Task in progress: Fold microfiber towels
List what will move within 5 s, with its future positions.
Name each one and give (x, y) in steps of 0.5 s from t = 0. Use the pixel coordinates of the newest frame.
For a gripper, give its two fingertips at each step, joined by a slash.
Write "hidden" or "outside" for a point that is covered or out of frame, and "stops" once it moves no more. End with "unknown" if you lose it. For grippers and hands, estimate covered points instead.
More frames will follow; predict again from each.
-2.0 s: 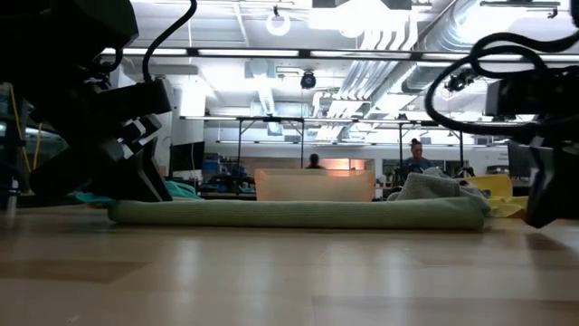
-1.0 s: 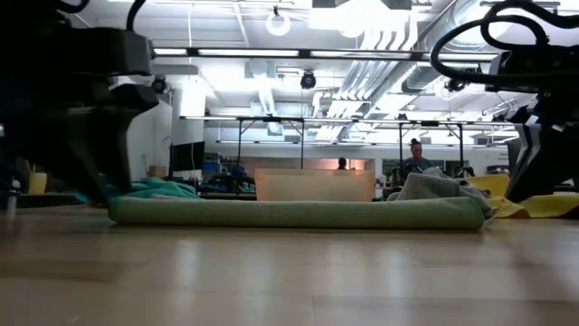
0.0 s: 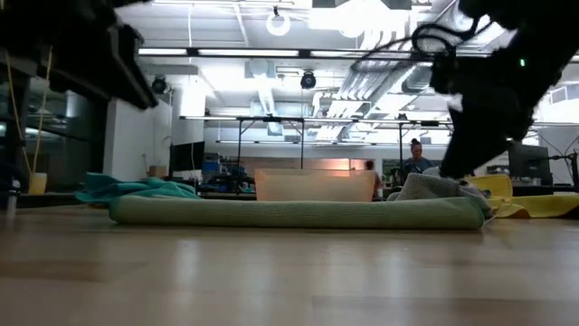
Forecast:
green microfiber towel: (297, 213) (297, 213) (296, 213) (317, 212) (396, 208) (423, 201) (395, 191) (376, 178) (348, 182) (326, 190) (315, 195)
robot's left gripper: (157, 106)/(148, 110) (170, 100)/(163, 94) (167, 103)/(159, 97) (166, 103)/(157, 97) (167, 102)/(158, 96) (208, 165)/(206, 168) (253, 223)/(254, 224) (254, 231)/(254, 231) (251, 232)/(251, 232) (251, 231)/(251, 231) (245, 228)/(245, 228)
robot's right gripper: (441, 175)/(451, 177) (442, 176)/(467, 189) (418, 211)/(448, 223) (446, 230)/(455, 232) (536, 214)/(536, 214) (500, 177)/(500, 177) (444, 146)/(444, 146) (397, 105)/(397, 105) (333, 131)/(333, 131) (299, 161)/(299, 161) (280, 150)/(292, 164)

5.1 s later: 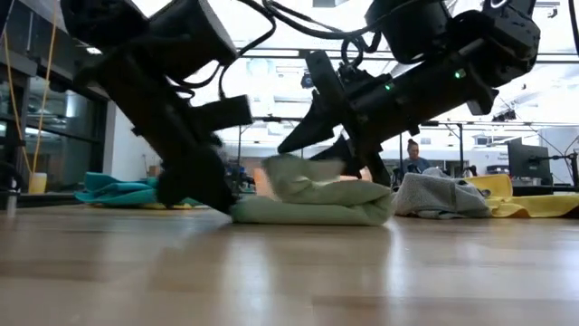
green microfiber towel: (313, 197) (293, 200) (294, 200) (294, 202) (295, 204) (295, 204) (295, 204) (296, 203) (288, 181) (245, 129) (221, 126)
robot's left gripper: (236, 220)/(236, 220) (216, 158)/(216, 158) (266, 158)/(266, 158) (258, 214)/(258, 214) (235, 169)/(235, 169) (222, 65)/(222, 65) (216, 63)/(216, 63) (214, 66)/(214, 66) (182, 45)/(182, 45) (178, 39)/(178, 39) (178, 39)/(178, 39)
robot's right gripper: (279, 149)/(294, 168) (295, 103)/(311, 121) (313, 174)/(316, 175) (336, 198)/(337, 198) (372, 151)/(373, 152) (362, 176)/(389, 194) (339, 194)/(374, 218) (335, 197)/(362, 216) (334, 163)/(334, 164) (275, 92)/(275, 92) (240, 87)/(240, 87)

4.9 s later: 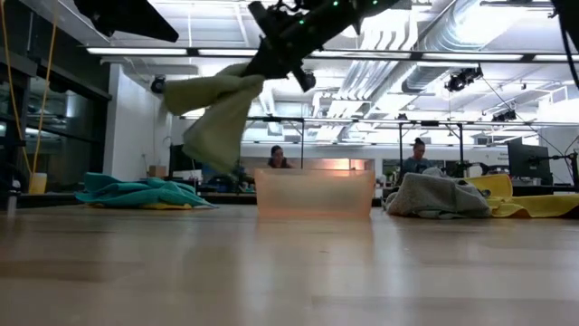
green microfiber towel: (215, 114) (245, 160) (289, 158) (332, 168) (368, 176) (378, 183) (387, 190) (394, 188) (396, 187) (396, 189) (397, 192)
translucent orange bin: (315, 193) (316, 193) (330, 193) (366, 193) (395, 194) stops
gray microfiber towel: (437, 197) (437, 197) (441, 197) (464, 197) (482, 197) stops
robot's right gripper: (243, 78)/(243, 78) (269, 122)/(269, 122) (312, 136)/(312, 136) (358, 150)/(358, 150) (401, 176)/(401, 176) (417, 177)/(417, 177) (413, 181)/(414, 180) (412, 165)/(419, 153) (403, 139)/(412, 132) (412, 166)/(412, 166) (419, 178)/(419, 178)

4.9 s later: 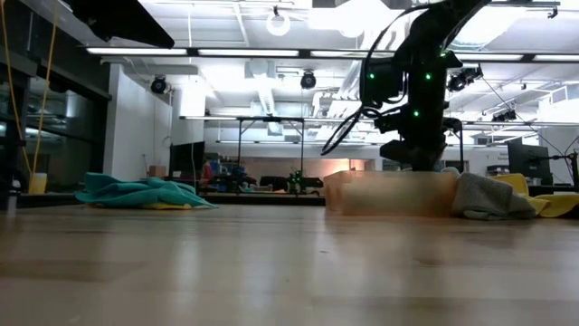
green microfiber towel: (397, 192) (398, 190) (398, 190) (391, 192) (372, 193) (362, 194) (361, 194) (353, 194) (334, 194) stops
translucent orange bin: (392, 194) (392, 194) (392, 194) (385, 194) (368, 193) (359, 193) (358, 193) (351, 193) (331, 193) stops
robot's left gripper: (173, 46)/(173, 46) (173, 46)/(173, 46) (173, 46)/(173, 46) (173, 47)/(173, 47) (173, 47)/(173, 47) (173, 47)/(173, 47) (172, 47)/(172, 47) (173, 47)/(173, 47) (173, 47)/(173, 47) (171, 49)/(171, 49) (218, 47)/(218, 47)
robot's right gripper: (419, 181)/(420, 181) (370, 144)/(370, 144) (362, 185)/(362, 185) (372, 206)/(372, 206) (331, 199)/(331, 199) (331, 169)/(331, 169) (414, 151)/(414, 151) (390, 176)/(390, 176) (383, 159)/(383, 159) (456, 168)/(456, 168) (530, 185)/(530, 185)

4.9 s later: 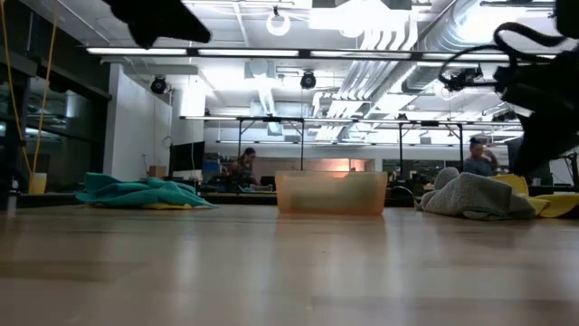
gray microfiber towel: (475, 197) (475, 197) (475, 197) (474, 195) (472, 194) (453, 193) (421, 194) (413, 200) (406, 202) (395, 203) (383, 204)
robot's left gripper: (210, 42)/(210, 42) (223, 52)/(223, 52) (222, 52)/(222, 52) (222, 52)/(222, 52) (222, 52)/(222, 52) (218, 57)/(218, 57) (255, 138)/(254, 140) (271, 146)/(269, 174) (273, 146)/(275, 174) (280, 178)/(284, 199) (272, 176)/(279, 196)
robot's right gripper: (516, 174)/(516, 174) (512, 181)/(512, 181) (509, 194)/(526, 194) (490, 198)/(507, 199) (491, 195)/(498, 195) (408, 112)/(408, 112) (328, 136)/(328, 136) (300, 126)/(300, 126) (285, 124)/(287, 128) (270, 100)/(285, 124) (273, 114)/(289, 136)

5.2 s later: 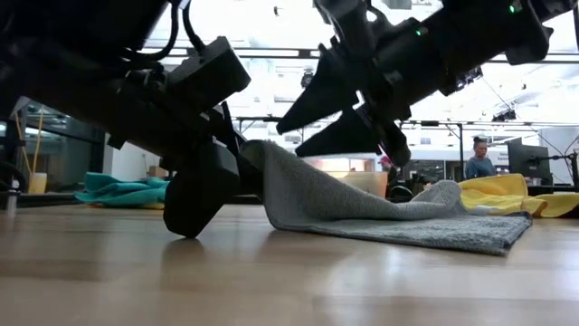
gray microfiber towel: (380, 205) (382, 208) (400, 219) (400, 219) (400, 218) (398, 216) (394, 213) (377, 207) (372, 211) (370, 211) (380, 214)
robot's left gripper: (266, 167)/(273, 188) (250, 159)/(254, 183) (250, 176)/(254, 194) (207, 216)/(199, 232) (235, 200)/(240, 213) (240, 203)/(246, 214) (248, 200)/(249, 201) (227, 166)/(227, 166) (214, 185)/(214, 185) (212, 186)/(212, 186) (184, 187)/(184, 187)
robot's right gripper: (279, 125)/(295, 147) (282, 130)/(298, 150) (284, 134)/(300, 153) (300, 119)/(316, 137) (303, 121)/(318, 138) (303, 122)/(318, 138) (304, 120)/(318, 137) (409, 153)/(390, 171) (492, 217)/(461, 216) (494, 268)/(465, 257) (525, 248)/(524, 248)

